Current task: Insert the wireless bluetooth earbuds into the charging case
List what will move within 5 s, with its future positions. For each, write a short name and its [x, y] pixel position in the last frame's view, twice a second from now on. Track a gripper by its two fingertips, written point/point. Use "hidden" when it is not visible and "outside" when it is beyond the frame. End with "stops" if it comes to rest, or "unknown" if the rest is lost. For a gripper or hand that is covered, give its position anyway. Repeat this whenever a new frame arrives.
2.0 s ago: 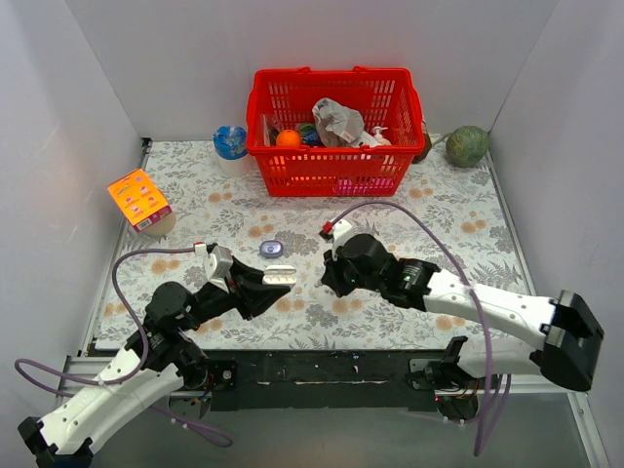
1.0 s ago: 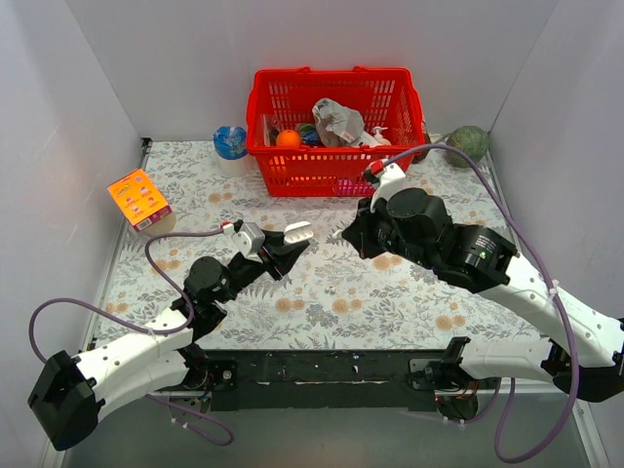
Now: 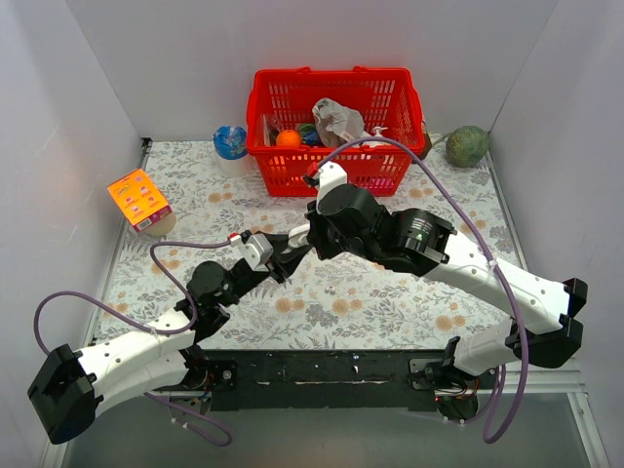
white charging case: [300, 235] [301, 237] [301, 236] [294, 239] [283, 256] [278, 274] [280, 276] stops
white earbud: hidden hidden hidden hidden [277, 261] [271, 278] [273, 280] stops
white earbud: [331, 290] [331, 290] [331, 290] [331, 290] [331, 290] [331, 290] [331, 290] [331, 290] hidden hidden [342, 281]
robot's left gripper: [306, 235]/[312, 243] [307, 236]/[313, 244] [307, 237]/[314, 245] [299, 236]/[306, 243] [298, 265]/[302, 273] [285, 276]/[289, 284] [287, 280]/[291, 287] stops
robot's right gripper: [309, 237]/[309, 237] [307, 233]/[307, 233] [304, 235]/[304, 235] [326, 240]/[335, 235] [347, 305]/[358, 297] [333, 285]/[354, 276] [343, 288]/[343, 288] [335, 298]/[335, 298] [333, 289]/[333, 289] [340, 282]/[340, 282] [351, 282]/[361, 278]

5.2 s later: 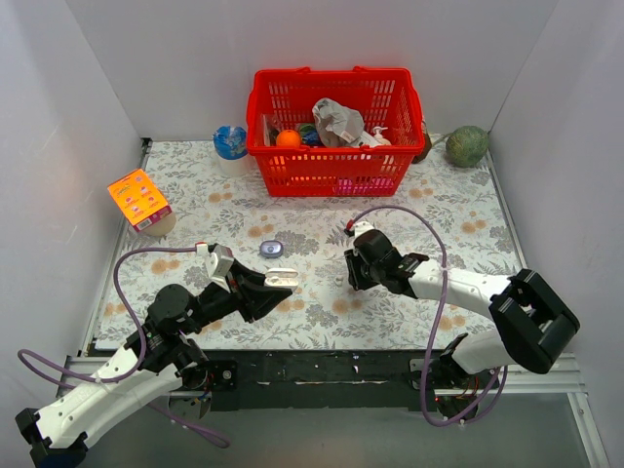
robot's right gripper: [350, 280]/[356, 278] [339, 290]/[339, 290] [345, 281]/[345, 281] [337, 275]/[346, 270] [335, 280]/[343, 274] [334, 280]/[342, 273] [333, 279]/[341, 273] [334, 278]/[342, 271] [338, 274]/[344, 270] [341, 272]/[345, 269] [343, 270]/[345, 269]

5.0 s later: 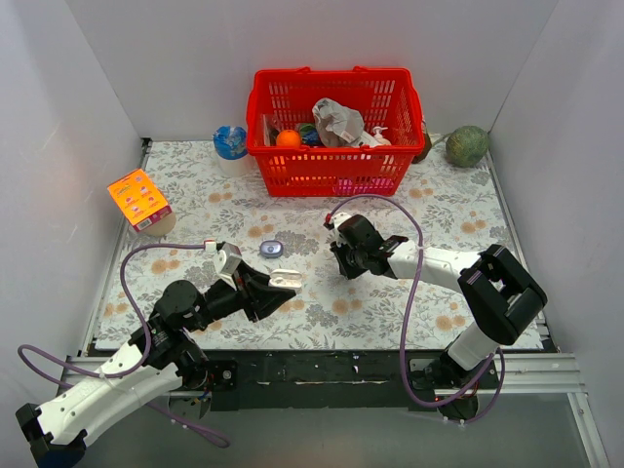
white charging case: [286, 279] [286, 279] [286, 279] [285, 276] [292, 276] [309, 288] [316, 296] [318, 297] [320, 297] [319, 293] [316, 287]
white earbud: [279, 283] [279, 283] [279, 283] [278, 280] [286, 279] [303, 290] [310, 297] [312, 297] [314, 297] [313, 293] [309, 288]
white earbud: hidden [345, 276] [352, 268] [330, 274] [327, 286] [330, 293] [329, 299] [329, 301] [328, 302] [326, 297] [323, 291]
robot's left gripper: [291, 283]/[295, 290] [291, 283]/[295, 290] [292, 283]/[295, 290] [286, 278]/[291, 284] [300, 279]/[303, 288] [317, 291]/[318, 301] [325, 300]/[324, 311] [329, 301]/[327, 312] [329, 303]/[327, 313] [329, 299]/[328, 310] [325, 297]/[324, 308]
robot's right gripper: [343, 270]/[345, 269] [344, 268]/[344, 268] [346, 259]/[346, 259] [327, 266]/[327, 266] [332, 283]/[332, 283] [335, 291]/[335, 291] [334, 298]/[334, 298] [334, 303]/[334, 303] [333, 300]/[333, 300] [333, 298]/[332, 293] [335, 284]/[336, 277]

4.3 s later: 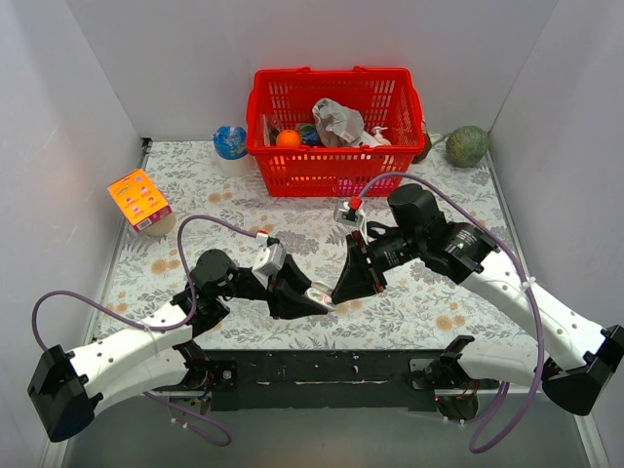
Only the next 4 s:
white charging case: [320, 295] [317, 289] [314, 283] [317, 272] [322, 260] hidden hidden hidden [315, 264]
white earbud: [314, 295] [311, 290] [307, 284] hidden hidden hidden hidden hidden hidden
white earbud: [327, 299] [324, 293] [321, 287] hidden hidden hidden hidden hidden hidden
robot's left gripper: [330, 300]/[328, 311] [327, 299]/[326, 309] [320, 287]/[321, 297] [322, 280]/[323, 290] [322, 276]/[324, 285] [327, 259]/[333, 260] [322, 267]/[329, 267] [300, 264]/[328, 264] [265, 255]/[292, 241]
robot's right gripper: [332, 298]/[332, 297] [334, 295]/[334, 288] [343, 249]/[343, 249] [324, 262]/[324, 262] [327, 264]/[327, 264] [364, 283]/[366, 282] [368, 289]/[371, 288] [369, 291]/[373, 290] [373, 297]/[380, 295]

